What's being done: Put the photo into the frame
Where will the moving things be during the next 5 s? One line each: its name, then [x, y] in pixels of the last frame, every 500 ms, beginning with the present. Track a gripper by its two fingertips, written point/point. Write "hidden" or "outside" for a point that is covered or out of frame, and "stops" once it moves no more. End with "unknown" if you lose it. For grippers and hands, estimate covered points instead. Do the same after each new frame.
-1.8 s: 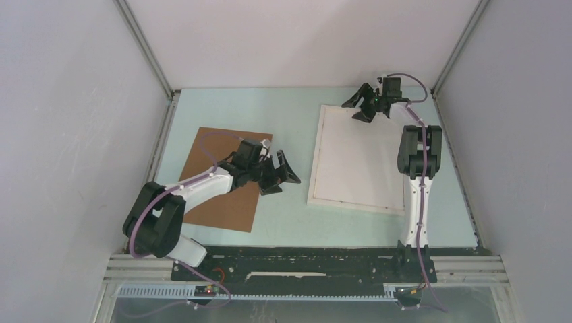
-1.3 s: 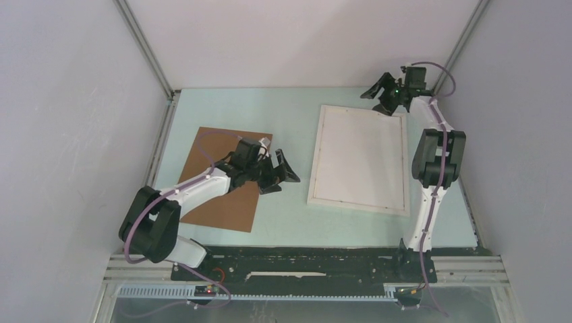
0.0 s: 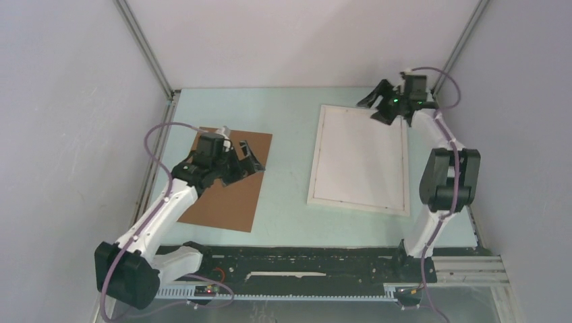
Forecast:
brown backing board: [223, 177] [223, 177] [223, 177] [223, 177] [223, 177] [231, 176] [251, 173] [251, 173] [251, 173] [259, 171] [269, 172]
robot's left gripper: [242, 177]/[263, 168] [185, 186]/[201, 165] [165, 191]/[178, 170] [163, 184]/[175, 164] [170, 184]/[180, 165] [184, 179]/[190, 160] [207, 182]/[211, 162] [207, 183]/[213, 163] [208, 183]/[215, 162] [212, 181]/[221, 162] [238, 177]/[250, 160]
robot's right gripper: [358, 105]/[370, 116] [268, 174]/[281, 177] [268, 177]/[281, 181] [260, 168]/[273, 174] [260, 170]/[275, 176] [265, 167]/[280, 173] [287, 138]/[303, 146] [276, 134]/[292, 141] [273, 133]/[286, 143] [276, 126]/[287, 138] [310, 137]/[320, 149]

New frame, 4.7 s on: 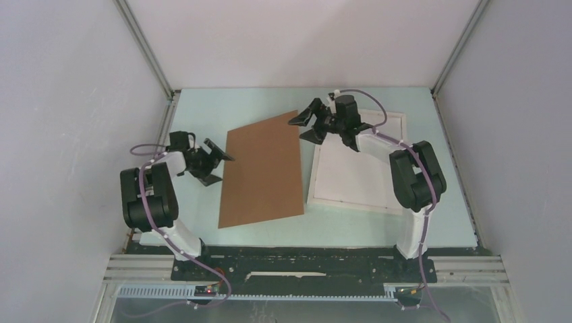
brown backing board: [263, 170] [275, 173] [287, 176] [299, 178] [317, 172] [317, 170] [303, 172] [300, 170] [303, 158] [301, 150] [299, 149]
robot's left gripper: [223, 178]/[234, 160] [247, 177]/[259, 161] [252, 179]/[263, 162] [251, 186]/[264, 170] [255, 183]/[269, 169] [250, 162]/[264, 156] [247, 156]/[260, 151] [251, 163]/[253, 167] [254, 162]/[251, 160] [255, 161]/[255, 158] [253, 155]/[253, 155]
robot's right gripper: [289, 124]/[298, 136] [319, 148]/[330, 160] [325, 164]/[335, 174] [336, 158]/[336, 158] [359, 150]/[359, 150] [354, 144]/[354, 144] [343, 138]/[343, 138] [343, 134]/[343, 134] [349, 117]/[349, 117] [347, 117]/[347, 117] [344, 120]/[344, 120]

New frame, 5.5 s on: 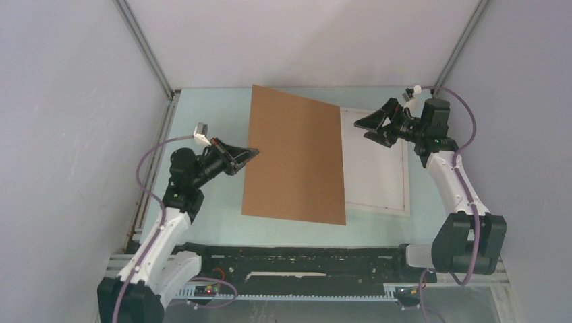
brown backing board: [295, 157] [315, 154] [334, 151] [352, 144] [361, 143] [362, 145] [361, 147] [362, 148] stops
robot's left gripper: [258, 150]/[258, 150] [274, 143]/[274, 143] [307, 135]/[307, 135] [326, 125]/[326, 125] [334, 128]/[334, 128] [338, 129]/[338, 129] [337, 134]/[337, 134] [335, 134]/[335, 134] [336, 139]/[336, 139] [337, 139]/[337, 139] [324, 141]/[334, 137]
robot's right gripper: [356, 123]/[364, 133] [361, 135]/[373, 146] [374, 122]/[393, 131] [375, 126]/[394, 135] [375, 128]/[393, 136] [374, 130]/[392, 138] stops

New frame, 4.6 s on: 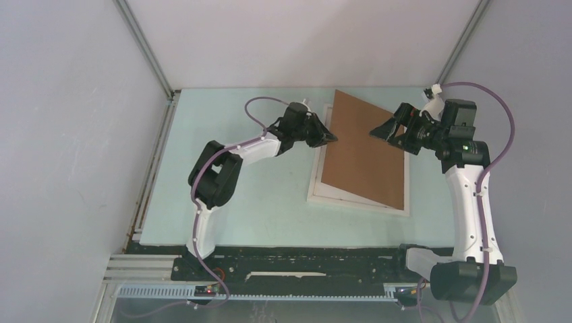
brown backing board: [366, 149] [364, 152] [362, 155] [362, 156] [349, 159] [325, 165] [319, 168] stops
white picture frame: [362, 157] [362, 157] [362, 157] [362, 157] [349, 160] [325, 166] [319, 169] stops
robot's left gripper: [336, 139]/[337, 139] [319, 139]/[332, 135] [304, 141]/[326, 138] [304, 163]/[324, 160] [307, 172]/[325, 166] [271, 194]/[289, 186] [257, 181]/[270, 174] [259, 184]/[269, 179] [263, 183]/[275, 178] [262, 183]/[277, 179] [255, 184]/[277, 179]
robot's right gripper: [373, 132]/[389, 141] [372, 132]/[388, 140] [370, 132]/[386, 143] [407, 145]/[420, 163] [389, 150]/[401, 165] [350, 163]/[365, 174] stops

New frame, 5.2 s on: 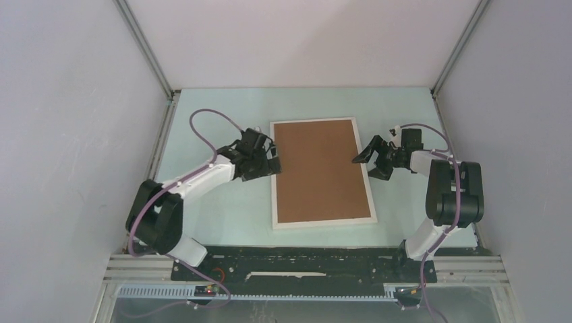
robot's left gripper: [257, 176]/[279, 170] [259, 151]/[277, 142] [253, 149]/[270, 139] [252, 151]/[268, 140] [256, 149]/[270, 140] [256, 154]/[269, 146] [260, 151]/[275, 144] [260, 148]/[276, 142] [262, 147]/[277, 142] [258, 148]/[277, 146] [264, 153]/[283, 143]
robot's right gripper: [353, 161]/[366, 173] [355, 154]/[367, 167] [355, 151]/[365, 164] [354, 150]/[364, 163] [355, 150]/[364, 162] [355, 150]/[364, 161] [355, 149]/[363, 160] [355, 148]/[363, 157] stops

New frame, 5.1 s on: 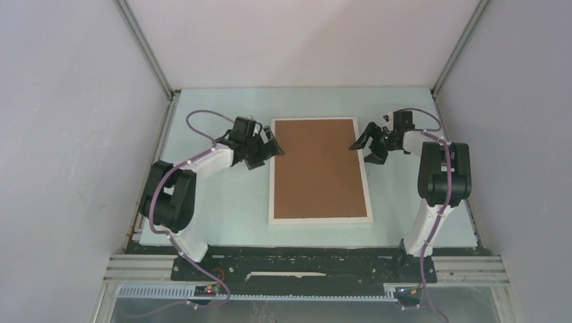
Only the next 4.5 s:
brown backing board: [317, 167] [317, 167] [314, 167] [302, 168] [302, 168] [306, 168] [313, 171] stops
white picture frame: [317, 168] [317, 168] [314, 168] [302, 169] [302, 169] [307, 169] [314, 172] stops
robot's left gripper: [265, 163]/[283, 153] [272, 164]/[290, 155] [279, 173]/[297, 164] [302, 194]/[322, 189] [256, 179]/[276, 169] [263, 199]/[284, 190] [303, 220]/[325, 218] [276, 164]/[296, 158] [254, 137]/[275, 130] [260, 143]/[280, 138]
robot's right gripper: [351, 149]/[363, 159] [353, 146]/[368, 156] [349, 150]/[363, 161] [335, 148]/[349, 158] [340, 146]/[354, 156] [336, 147]/[349, 156] [332, 132]/[345, 139] [341, 112]/[359, 119] [362, 168]/[378, 179] [367, 175]/[381, 188]

